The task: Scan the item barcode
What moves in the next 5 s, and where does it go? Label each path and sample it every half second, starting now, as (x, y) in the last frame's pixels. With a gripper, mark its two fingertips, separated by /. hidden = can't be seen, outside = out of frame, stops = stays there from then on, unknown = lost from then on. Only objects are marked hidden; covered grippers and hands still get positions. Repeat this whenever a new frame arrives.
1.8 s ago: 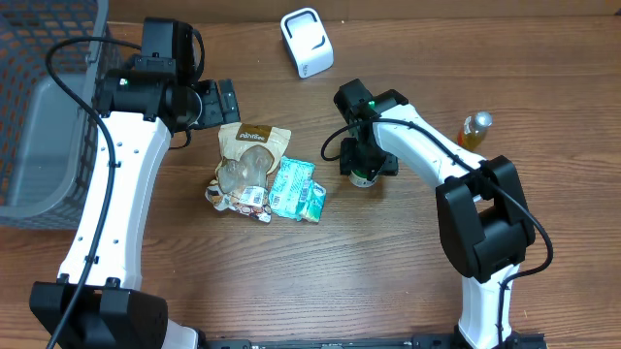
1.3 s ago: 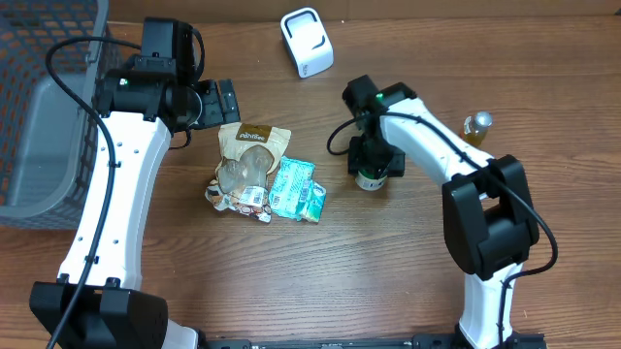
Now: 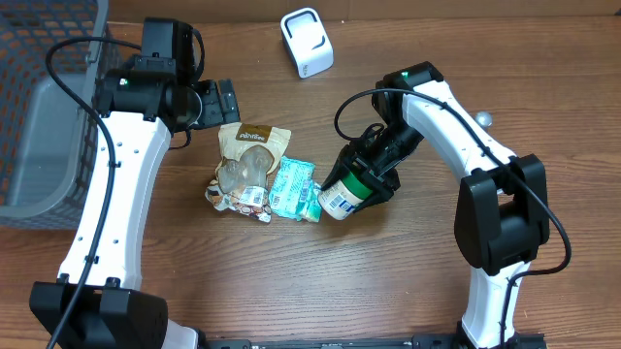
white jar with green lid: (344, 195) (343, 194) (337, 202) (333, 160) (330, 75) (322, 30) (315, 16) (314, 16) (311, 12) (330, 42) (364, 96)
robot's right gripper: (329, 192)/(353, 209) (327, 191)/(350, 208) (319, 198)/(344, 212) (316, 171)/(340, 177) (314, 72)/(340, 71) (309, 38)/(335, 35) (306, 22)/(331, 19) (308, 24)/(333, 20) (304, 14)/(329, 8) (304, 31)/(328, 25) (369, 68)/(398, 67)

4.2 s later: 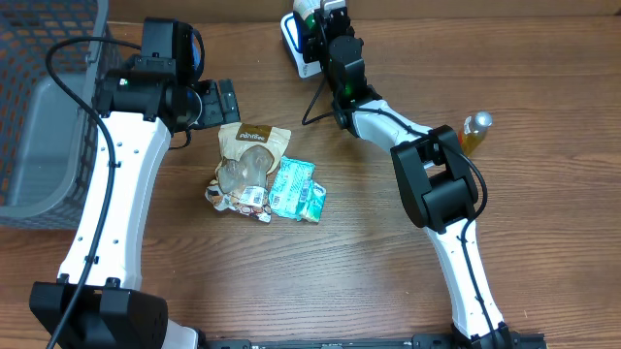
white jar with green lid: (310, 9) (344, 64) (378, 118) (398, 160) stops
small teal tissue pack: (312, 202) (312, 202) (312, 202) (312, 202) (312, 202) (312, 202) (312, 202) (315, 202) (318, 202) (322, 194) (326, 187)
robot's right gripper: (304, 18)/(329, 12) (313, 42)/(338, 36) (389, 115)/(418, 116) (389, 165)/(415, 166) (383, 149)/(424, 150) (321, 144)/(360, 146) (287, 181)/(317, 183) (300, 195)/(319, 197) (321, 199)/(322, 199) (336, 160)/(336, 160) (328, 179)/(332, 180)

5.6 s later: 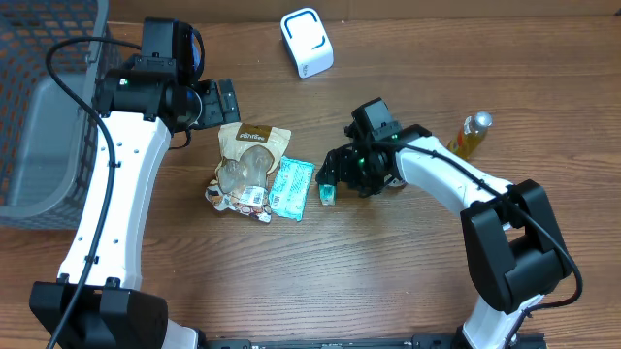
white jar with green lid: (398, 165) hidden (398, 165) (398, 165) (398, 165) (398, 165) (398, 165) (399, 166) (400, 167) (411, 168) (413, 169)
small teal tissue pack: (327, 185) (327, 185) (327, 185) (327, 185) (327, 185) (338, 182) (347, 179) stops
robot's right gripper: (322, 180)/(349, 185) (305, 182)/(347, 179) (320, 188)/(337, 187) (318, 187)/(342, 185) (324, 184)/(339, 183) (334, 184)/(338, 183) (344, 179)/(357, 179) (329, 171)/(358, 171) (341, 149)/(376, 153) (362, 161)/(397, 163) (376, 164)/(378, 164)

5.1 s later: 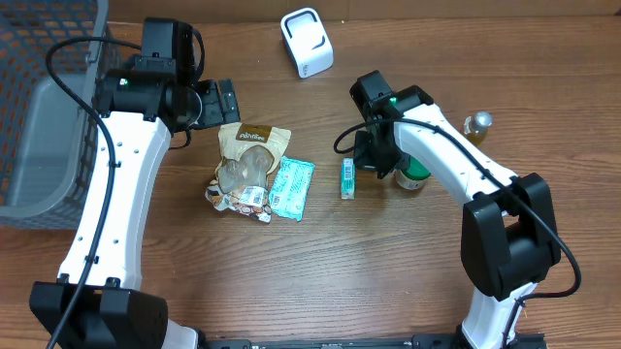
small teal tissue pack: (347, 179) (345, 179) (335, 180) (329, 180) (329, 180) (329, 180) (329, 180) (329, 181) (329, 183) (332, 184) (348, 182)
robot's right gripper: (374, 168)/(375, 168) (357, 182)/(357, 182) (345, 181)/(350, 181) (340, 182)/(350, 182) (338, 178)/(348, 179) (336, 178)/(346, 179) (334, 178)/(344, 179) (335, 181)/(342, 182) (343, 185)/(343, 185) (339, 179)/(339, 179) (360, 180)/(360, 180)

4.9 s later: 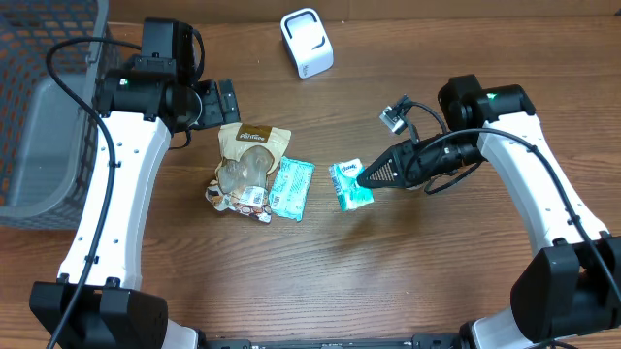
small teal tissue pack: (350, 184) (341, 175) (331, 167) (332, 174) (335, 170) (338, 175) (339, 176) (340, 176) (341, 178) (343, 181) (336, 163)
robot's right gripper: (361, 181)/(361, 181) (357, 171)/(357, 171) (343, 157)/(343, 157) (339, 170)/(339, 170) (341, 168)/(341, 168) (338, 172)/(348, 173) (338, 175)/(354, 176) (344, 179)/(353, 180) (346, 176)/(354, 177) (351, 181)/(351, 181) (344, 159)/(344, 159)

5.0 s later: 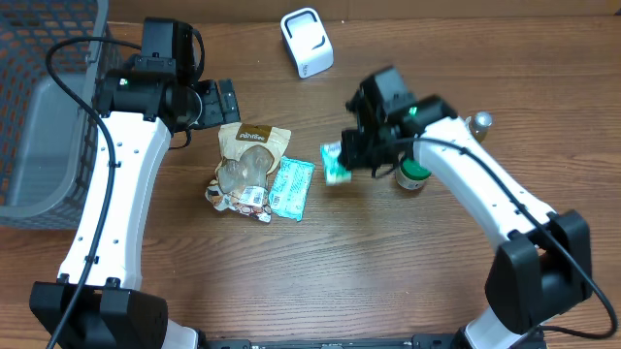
small teal tissue pack: (336, 163) (348, 17) hidden hidden (310, 21) (322, 23) hidden hidden (400, 143) hidden hidden
robot's right gripper: (344, 159)/(344, 159) (360, 18)/(360, 18) outside (319, 19)/(319, 19) (320, 29)/(320, 29) (329, 28)/(329, 28) (369, 48)/(369, 48) (395, 135)/(395, 135) (405, 138)/(421, 139) (371, 126)/(395, 126) (304, 141)/(323, 141)

